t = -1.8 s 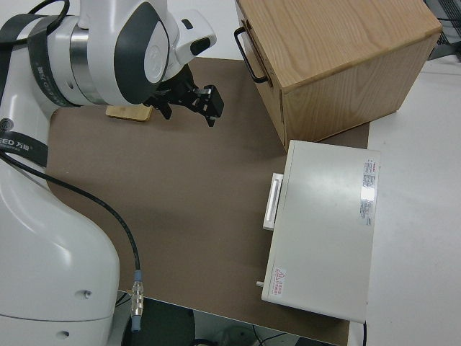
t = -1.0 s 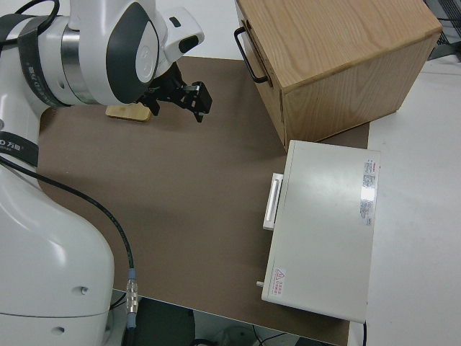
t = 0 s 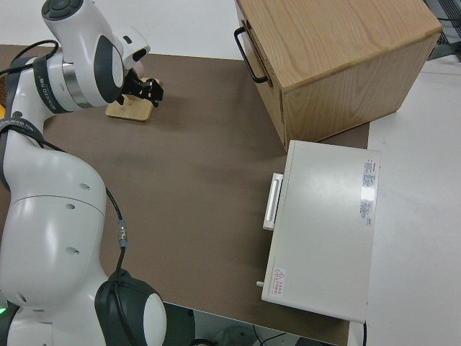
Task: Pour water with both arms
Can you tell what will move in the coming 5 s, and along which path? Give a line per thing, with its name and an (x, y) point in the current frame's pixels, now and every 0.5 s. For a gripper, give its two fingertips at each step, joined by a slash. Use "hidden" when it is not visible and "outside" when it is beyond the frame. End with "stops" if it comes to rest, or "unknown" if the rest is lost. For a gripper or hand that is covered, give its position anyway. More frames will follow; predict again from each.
pink mug: hidden hidden hidden (128, 71) (128, 71) (129, 71) (131, 71) (135, 70) (128, 92) (119, 120) (109, 148)
robot's right gripper: (155, 103)/(124, 101) (140, 99)/(110, 100) (147, 81)/(120, 83) (139, 74)/(129, 75) (135, 74)/(134, 74) (135, 75)/(134, 75) (137, 74)/(135, 74) (155, 71)/(153, 71) (173, 88)/(172, 88) (153, 133)/(152, 133) (108, 158)/(107, 158)

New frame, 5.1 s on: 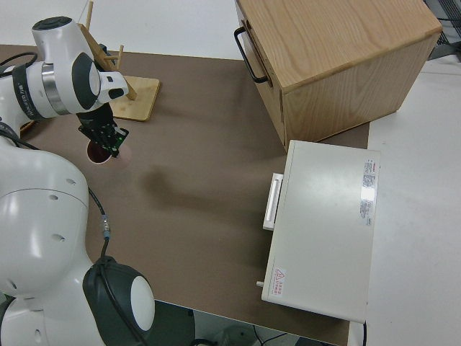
pink mug: (108, 152) (61, 162) (48, 164) (53, 163) (53, 163) (53, 163) hidden hidden hidden hidden hidden
robot's left gripper: outside outside outside outside outside outside outside outside outside (17, 186)/(3, 182) (23, 186)/(10, 181)
robot's right gripper: (100, 161)/(99, 161) (56, 171)/(55, 170) (48, 173)/(47, 172) (56, 171)/(53, 169) (57, 166)/(38, 153) (63, 148)/(39, 131) (112, 127)/(85, 114) (206, 107)/(170, 100) (239, 108)/(198, 103) (239, 112)/(198, 107) (214, 110)/(173, 105)

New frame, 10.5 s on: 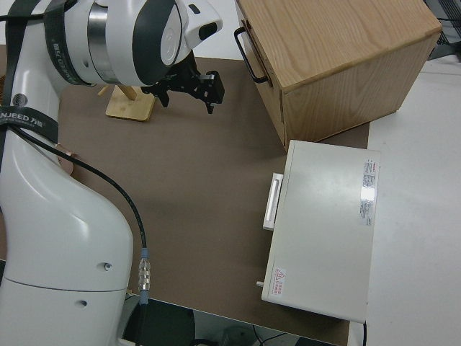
robot's left gripper: (19, 181)/(5, 177) outside outside outside outside outside outside outside outside outside outside

